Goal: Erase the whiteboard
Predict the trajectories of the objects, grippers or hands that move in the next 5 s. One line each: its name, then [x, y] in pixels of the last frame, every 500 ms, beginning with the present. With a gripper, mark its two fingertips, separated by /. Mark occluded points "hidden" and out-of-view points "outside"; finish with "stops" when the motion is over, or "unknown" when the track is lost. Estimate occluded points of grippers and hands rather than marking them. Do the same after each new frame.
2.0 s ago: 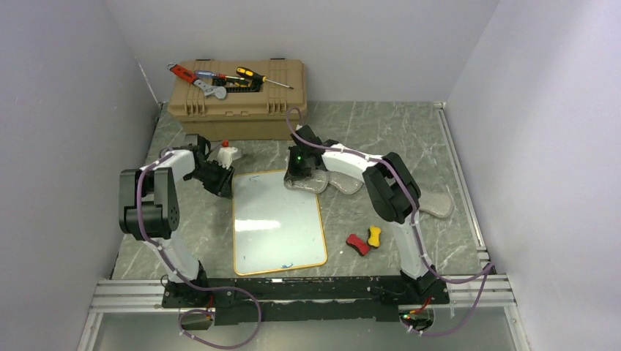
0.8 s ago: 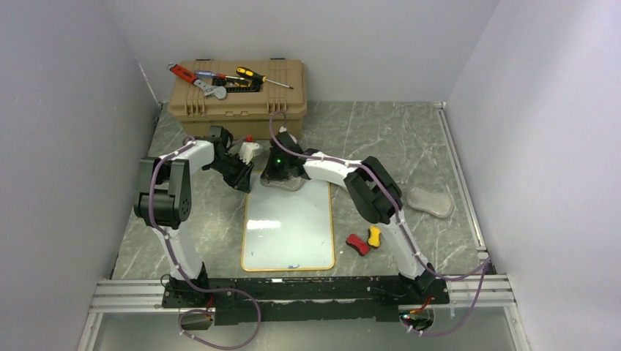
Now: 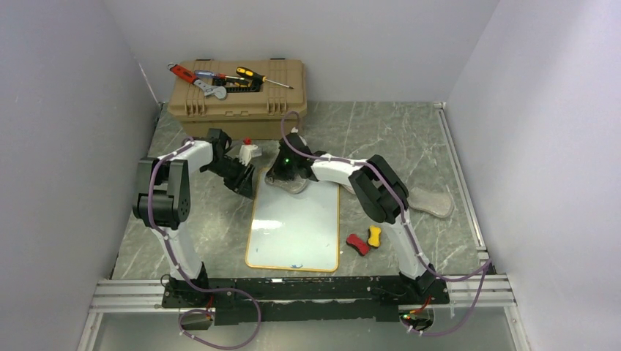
shiny silver sponge: [287, 180] [293, 183] [300, 183] [301, 183] [296, 181] [311, 183] [307, 183] [324, 185] [343, 191] [344, 198] [336, 199]
matte grey sponge: [347, 180] [347, 180] [351, 180] [351, 180] [351, 180] [352, 180] [353, 179] [359, 179] stops
robot's left gripper: [249, 193]/[254, 197] [256, 196]/[258, 198] [255, 195]/[258, 197] [262, 195]/[266, 198] stops
robot's right gripper: [269, 176]/[269, 176] [273, 177]/[273, 177] [283, 178]/[284, 178] [283, 178]/[283, 178] [283, 177]/[283, 177] [295, 177]/[295, 177] [280, 171]/[280, 171] [327, 179]/[327, 179] [285, 176]/[285, 176] [329, 188]/[330, 188] [278, 187]/[278, 187]

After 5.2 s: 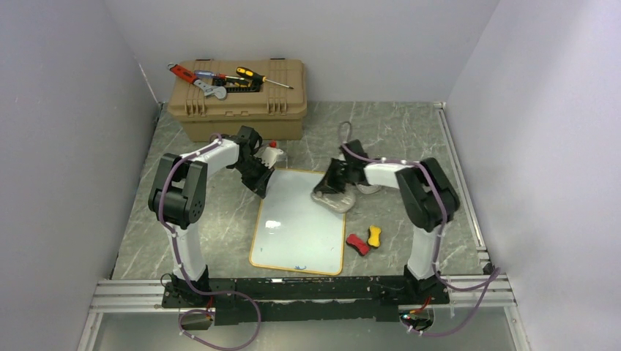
yellow-framed whiteboard: [301, 220] [301, 220] [301, 220] [301, 220] [301, 220] [301, 220] [297, 220] [288, 217] [285, 207] stops
shiny silver sponge: [333, 199] [322, 208] [342, 216] [307, 193] [350, 208] [375, 217] [368, 217] [356, 211] [351, 191] [332, 196] [324, 230]
robot's left gripper: [262, 196]/[263, 197] [262, 196]/[263, 197] [262, 196]/[263, 197] [262, 196]/[263, 197] [257, 192]/[257, 192] [249, 196]/[254, 200] [246, 206]/[251, 210] [247, 203]/[252, 206] [246, 192]/[251, 195] [246, 191]/[250, 192] [250, 190]/[250, 190]
robot's right gripper: [315, 192]/[315, 192] [293, 210]/[293, 210] [328, 213]/[328, 213] [290, 188]/[290, 188] [332, 200]/[332, 200] [355, 209]/[356, 209] [345, 217]/[345, 217] [335, 212]/[335, 212] [329, 186]/[330, 186] [317, 192]/[317, 192] [302, 241]/[302, 241]

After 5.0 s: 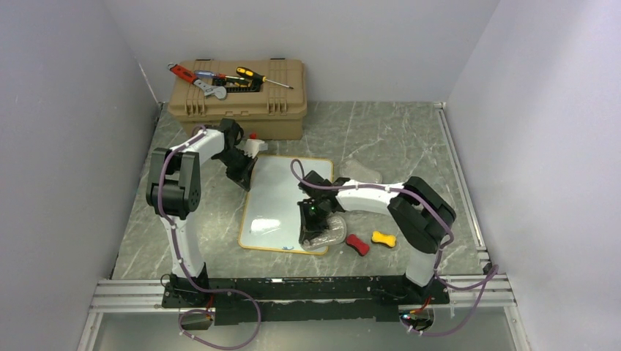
shiny silver sponge: [323, 233] [301, 236] [311, 240] [279, 230] [291, 228] [265, 226] [278, 228] [326, 236] [300, 228] [308, 233] [321, 218]
robot's right gripper: [301, 241]/[301, 241] [277, 246]/[277, 246] [297, 247]/[297, 247] [249, 235]/[249, 235] [277, 223]/[277, 223] [266, 232]/[266, 232] [244, 233]/[244, 233] [309, 233]/[309, 233] [287, 228]/[287, 228] [315, 235]/[315, 236] [296, 217]/[296, 217]

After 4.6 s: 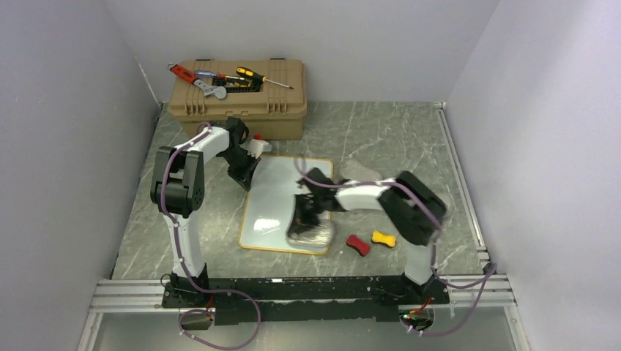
shiny silver sponge: [310, 234] [317, 214] [301, 203] [329, 197] [293, 198] [281, 213] [326, 211] [348, 197] [350, 191] stops
robot's left gripper: [249, 190]/[249, 190] [249, 190]/[249, 190] [249, 190]/[249, 190] [249, 190]/[249, 190] [249, 190]/[249, 190] [249, 190]/[249, 190] [249, 189]/[249, 190] [221, 165]/[240, 179] [195, 175]/[218, 183] [205, 178]/[228, 183] [205, 176]/[228, 179]
robot's right gripper: [289, 234]/[289, 234] [313, 208]/[313, 208] [274, 205]/[274, 205] [306, 191]/[306, 191] [293, 197]/[293, 197] [268, 215]/[268, 215] [316, 203]/[316, 203] [331, 186]/[333, 186] [337, 176]/[363, 180] [410, 173]/[436, 186] [413, 172]/[438, 185]

